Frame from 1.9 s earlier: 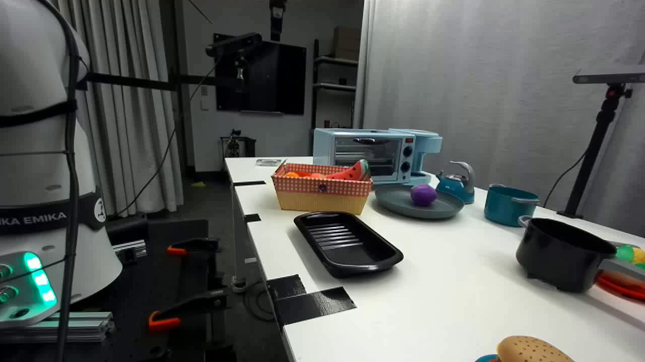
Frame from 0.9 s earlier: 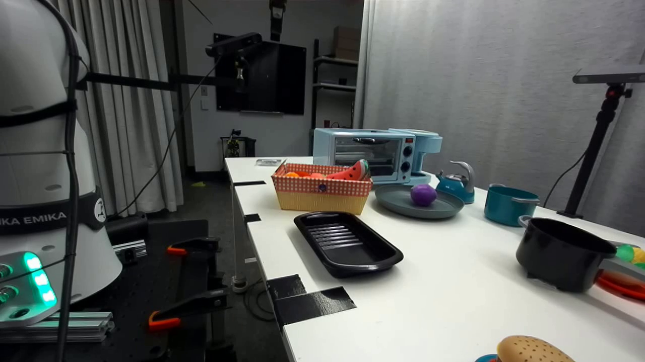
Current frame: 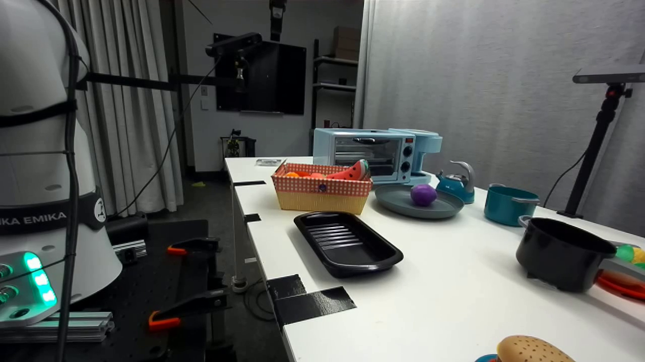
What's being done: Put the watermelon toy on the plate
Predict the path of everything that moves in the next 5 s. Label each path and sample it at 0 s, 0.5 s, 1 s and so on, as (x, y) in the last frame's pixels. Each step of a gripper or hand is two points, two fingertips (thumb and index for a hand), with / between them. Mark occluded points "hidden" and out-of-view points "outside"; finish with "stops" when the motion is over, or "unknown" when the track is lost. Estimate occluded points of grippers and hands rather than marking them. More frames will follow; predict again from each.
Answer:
operator's hand: outside outside outside outside outside outside (83, 56)/(96, 59) (78, 61)/(90, 64) (77, 71)/(90, 74) (83, 81)/(97, 84) (90, 87)/(107, 91)
gripper: (276, 32)/(275, 40) (276, 36)/(275, 43) (279, 50)/(278, 57) (289, 72)/(285, 77) (297, 93)/(291, 94) (303, 111)/(296, 109) (311, 128)/(302, 123) (320, 139)/(311, 132) (326, 145)/(321, 136) (330, 149)/(328, 139) (335, 161)/(333, 150)

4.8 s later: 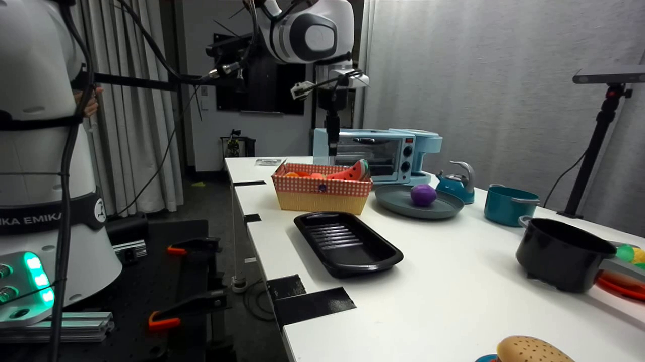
watermelon slice toy: (350, 174) (350, 174) (350, 174) (350, 174) (350, 174) (348, 168) (343, 158) (349, 139) (358, 124) (375, 119) (390, 120)
operator's hand: (86, 86)/(102, 89) (96, 88)/(116, 95) (103, 93)/(125, 102) (102, 97)/(123, 106) (95, 91)/(114, 98) outside outside outside (88, 46)/(103, 53) (98, 52)/(114, 59) (108, 62)/(124, 68)
gripper: (332, 155)/(331, 145) (340, 167)/(339, 156) (348, 173)/(346, 161) (350, 184)/(348, 172) (350, 187)/(349, 181) (350, 181)/(349, 179) (344, 168)/(343, 166) (347, 147)/(346, 146) (361, 133)/(360, 133) (379, 127)/(377, 127) (397, 127)/(395, 127)

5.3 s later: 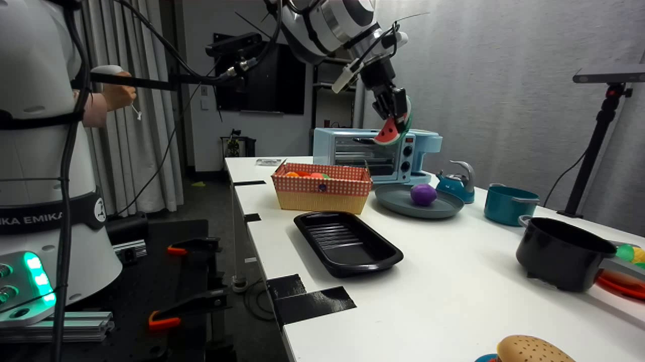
watermelon slice toy: (395, 124) (405, 136) (413, 142) (415, 142) (416, 172) (435, 199) stops
operator's hand: (117, 70)/(131, 76) (131, 79)/(144, 88) (137, 79)/(150, 88) (138, 79)/(152, 81) (138, 79)/(153, 78) (131, 77)/(149, 77) (114, 66)/(136, 69) (96, 53)/(117, 57) (79, 45)/(95, 50) outside outside
gripper: (402, 132)/(399, 132) (412, 144)/(409, 145) (421, 148)/(418, 148) (422, 148)/(419, 149) (429, 147)/(419, 149) (432, 143)/(413, 148) (433, 143)/(414, 147) (427, 137)/(408, 143) (410, 128)/(393, 136) (383, 128)/(369, 134) (365, 128)/(353, 134)

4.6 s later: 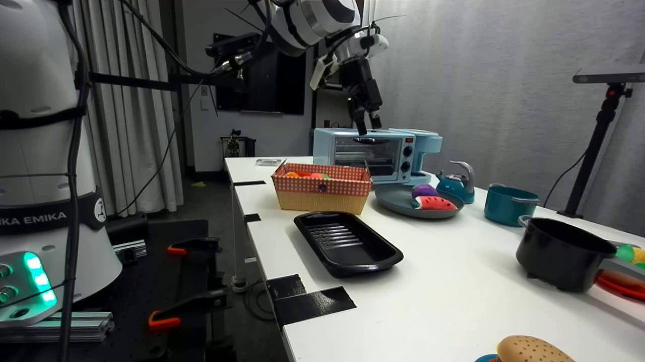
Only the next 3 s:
gripper: (378, 128)/(365, 134) (363, 127)/(352, 134) (350, 125)/(340, 134) (341, 122)/(331, 133) stops

